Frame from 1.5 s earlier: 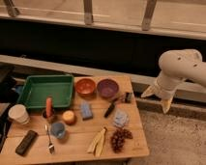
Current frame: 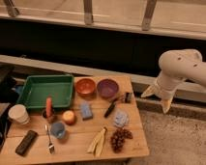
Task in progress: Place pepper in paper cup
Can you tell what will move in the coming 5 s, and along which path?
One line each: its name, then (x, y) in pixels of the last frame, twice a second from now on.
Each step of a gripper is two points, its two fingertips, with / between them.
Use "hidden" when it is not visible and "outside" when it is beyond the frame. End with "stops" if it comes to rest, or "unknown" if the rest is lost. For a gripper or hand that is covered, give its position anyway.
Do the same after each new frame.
robot's right gripper: (145, 96)/(167, 111) (145, 96)/(167, 111) (140, 93)/(163, 106) (114, 86)/(137, 96) (108, 86)/(133, 95) (106, 84)/(130, 92) (84, 78)/(108, 83) (56, 76)/(82, 78) (47, 77)/(73, 77) (43, 78)/(70, 77) (25, 86)/(51, 80)

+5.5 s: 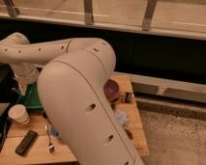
red-orange chili pepper: (49, 108) (49, 108) (49, 108) (49, 108) (49, 108) (49, 108) (49, 108) (49, 108) (50, 108) (49, 106) (45, 99)
robot's right gripper: (27, 94)/(51, 87) (27, 94)/(51, 88) (26, 97)/(50, 92) (28, 99)/(52, 95) (34, 101)/(57, 99) (42, 99)/(63, 97) (41, 98)/(62, 97) (39, 100)/(59, 99) (44, 102)/(56, 102) (50, 100)/(51, 100) (47, 92)/(48, 92)

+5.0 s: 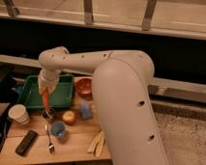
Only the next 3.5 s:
red-orange chili pepper: (45, 99) (37, 86) (30, 83) (27, 85) (22, 89) (18, 95) (17, 98) (18, 99)
robot's right gripper: (47, 92)/(48, 92) (38, 78)/(40, 78) (30, 74)/(32, 74) (30, 74)/(32, 74) (22, 80)/(23, 80) (18, 86)/(19, 86) (15, 90)/(19, 90) (8, 91)/(28, 91)

